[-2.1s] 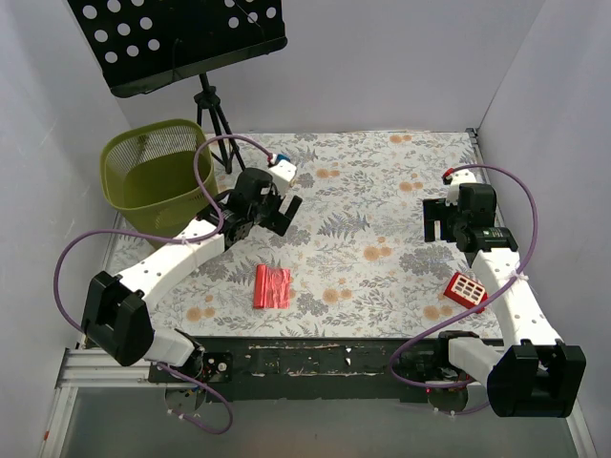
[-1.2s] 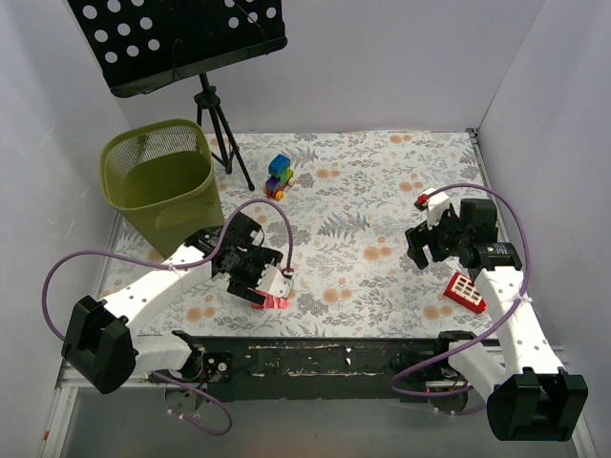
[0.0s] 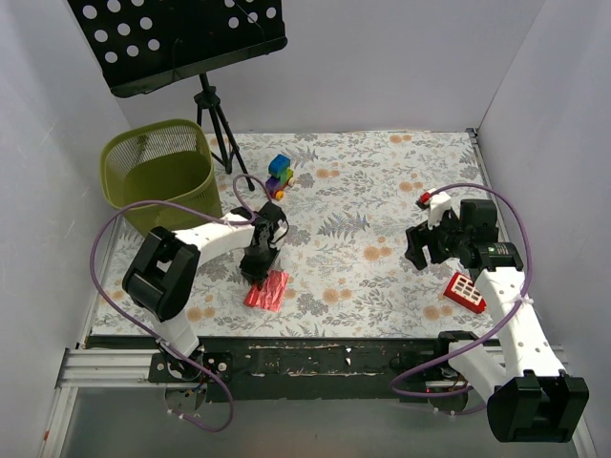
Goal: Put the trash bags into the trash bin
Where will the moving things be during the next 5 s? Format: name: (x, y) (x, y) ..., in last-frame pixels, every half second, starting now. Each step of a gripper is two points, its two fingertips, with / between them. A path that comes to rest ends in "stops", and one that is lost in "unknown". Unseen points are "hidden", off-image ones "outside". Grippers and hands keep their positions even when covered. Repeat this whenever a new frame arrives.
red trash bag roll: (264, 289) (311, 239) (319, 231) (322, 261) (321, 280) (320, 280) (319, 282) (318, 272) (315, 261) (314, 259) (326, 265)
single red trash bag: (269, 290) (316, 240) (326, 233) (328, 261) (324, 279) (324, 280) (324, 282) (324, 273) (321, 263) (321, 261) (333, 262)
robot's left gripper: (257, 287)/(261, 288) (305, 238)/(308, 240) (313, 228)/(314, 233) (319, 250)/(312, 274) (299, 239)/(295, 278) (296, 262)/(322, 271) (307, 278)/(319, 278) (310, 259)/(312, 259) (311, 255)/(312, 258) (315, 255)/(316, 258) (305, 270)/(315, 272)
robot's right gripper: (406, 254)/(429, 240) (376, 252)/(390, 234) (367, 237)/(379, 216) (377, 243)/(393, 221) (375, 245)/(387, 228) (370, 237)/(385, 225) (376, 237)/(393, 228) (358, 260)/(368, 245) (338, 267)/(343, 247) (328, 254)/(328, 251) (332, 258)/(332, 258)

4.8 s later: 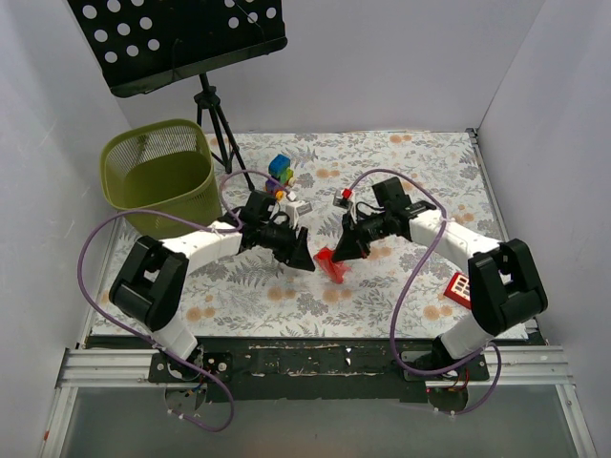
red trash bag roll: (328, 265) (321, 266) (318, 259) (326, 248) (330, 242) (337, 239) (352, 235) (351, 233) (348, 231) (353, 229) (354, 230)
single red trash bag: (333, 265) (333, 257) (340, 250) (357, 249) (371, 249) (384, 216) (394, 204) (400, 205) (406, 206) (414, 201) (420, 212)
robot's left gripper: (308, 264)/(315, 269) (306, 263)/(319, 263) (307, 258)/(320, 257) (309, 252)/(322, 252) (312, 250)/(323, 251) (320, 242)/(331, 243) (325, 239)/(338, 237) (331, 234)/(344, 231) (337, 228)/(349, 225) (339, 228)/(351, 225) (348, 226)/(358, 224)
robot's right gripper: (331, 258)/(331, 258) (335, 245)/(335, 245) (350, 233)/(350, 233) (376, 232)/(376, 232) (411, 248)/(411, 248) (420, 180)/(420, 180) (425, 158)/(425, 158) (438, 142)/(438, 142) (471, 156)/(471, 156) (482, 144)/(482, 144) (506, 167)/(506, 167)

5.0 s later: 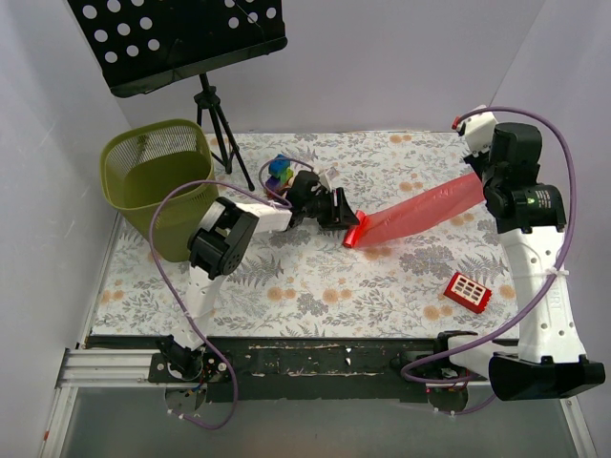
red trash bag roll: (354, 230) (348, 235) (343, 239) (339, 243) (335, 247) (338, 249) (341, 250) (342, 249) (341, 248) (316, 235) (302, 202)
single red trash bag: (420, 212) (411, 211) (402, 207) (392, 204) (385, 197) (396, 207) (407, 218) (411, 230) (411, 245) (391, 256) (370, 239)
robot's left gripper: (348, 226)/(358, 224) (346, 229)/(348, 229) (290, 260)/(301, 253) (292, 258)/(301, 250) (297, 254)/(309, 244) (308, 248)/(320, 238) (331, 239)/(345, 232) (335, 240)/(345, 237) (340, 238)/(343, 238) (324, 226)/(327, 228) (314, 182)/(316, 185)
robot's right gripper: (506, 167)/(506, 167) (486, 174)/(486, 174) (423, 156)/(423, 156) (428, 130)/(428, 130) (433, 112)/(433, 112) (443, 113)/(443, 113) (488, 143)/(488, 143) (507, 170)/(507, 170) (474, 184)/(496, 172) (393, 199)/(408, 179) (336, 201)/(343, 174)

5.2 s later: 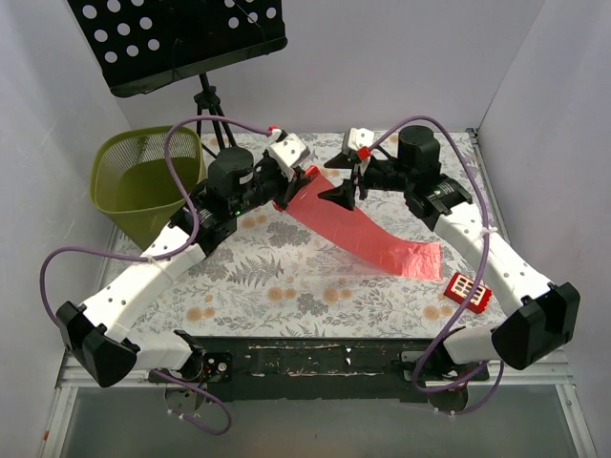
red trash bag roll: (296, 188) (288, 183) (281, 178) (279, 177) (278, 177) (278, 179) (275, 184) (247, 228) hidden (180, 294) (180, 294)
single red trash bag: (362, 232) (354, 228) (346, 224) (344, 222) (344, 222) (345, 226) (344, 235) (353, 227) (365, 211) (366, 204) (362, 175)
robot's left gripper: (306, 174)/(309, 177) (290, 162)/(293, 165) (286, 161)/(290, 164) (285, 160)/(288, 163) (284, 162)/(288, 164) (282, 161)/(286, 163) (277, 164)/(281, 166) (268, 203)/(270, 206) (211, 303)/(211, 307) (194, 295)/(194, 308) (225, 266)/(227, 304)
robot's right gripper: (318, 193)/(324, 166) (305, 187)/(310, 170) (301, 181)/(303, 170) (297, 175)/(299, 170) (295, 173)/(295, 172) (296, 172)/(296, 172) (284, 209)/(284, 209) (329, 197)/(329, 197) (359, 153)/(359, 153) (357, 145)/(357, 145) (365, 118)/(365, 118)

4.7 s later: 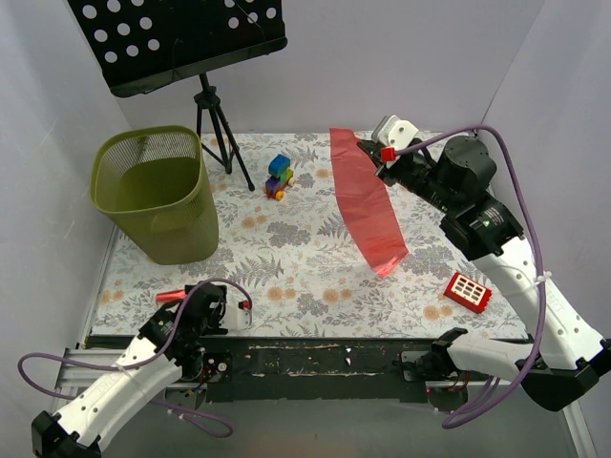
single red trash bag: (366, 202) (361, 162) (377, 140) (368, 134) (359, 129) (356, 143) (359, 190) (358, 209) (353, 207) stops
robot's left gripper: (198, 288)/(199, 313) (253, 243)/(259, 283) (331, 201)/(344, 234) (359, 208)/(370, 233) (330, 196)/(342, 221) (348, 216)/(349, 221) (330, 253)/(330, 254) (334, 240)/(335, 241) (335, 233)/(336, 232) (333, 219)/(334, 218) (333, 220)/(333, 219)
robot's right gripper: (358, 141)/(358, 141) (373, 92)/(373, 92) (388, 47)/(388, 47) (384, 34)/(384, 34) (386, 30)/(386, 30) (390, 35)/(390, 35) (410, 119)/(424, 110) (405, 162)/(424, 142) (358, 245)/(357, 219) (338, 247)/(334, 227) (328, 231)/(327, 226)

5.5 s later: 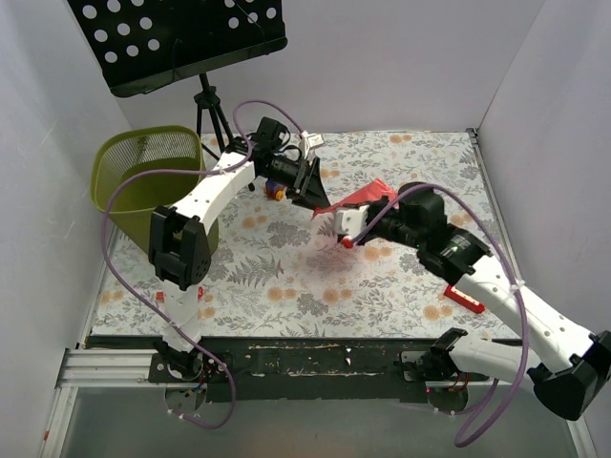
single red trash bag: (355, 201) (355, 204) (351, 210) (350, 210) (351, 208) (357, 207) (364, 207) (363, 208) (361, 208) (362, 212) (362, 214)
robot's left gripper: (325, 211)/(331, 209) (294, 196)/(300, 225) (322, 195)/(324, 214) (322, 188)/(326, 210) (329, 193)/(330, 200) (337, 195)/(337, 198) (330, 188)/(330, 191) (332, 196)/(332, 199) (330, 200)/(329, 202) (335, 199)/(334, 201) (334, 195)/(334, 197)
robot's right gripper: (342, 206)/(342, 206) (361, 213)/(361, 213) (351, 210)/(351, 210) (349, 201)/(349, 201) (347, 197)/(347, 197) (334, 197)/(334, 197) (330, 190)/(330, 190) (332, 200)/(332, 200) (329, 207)/(329, 207) stops

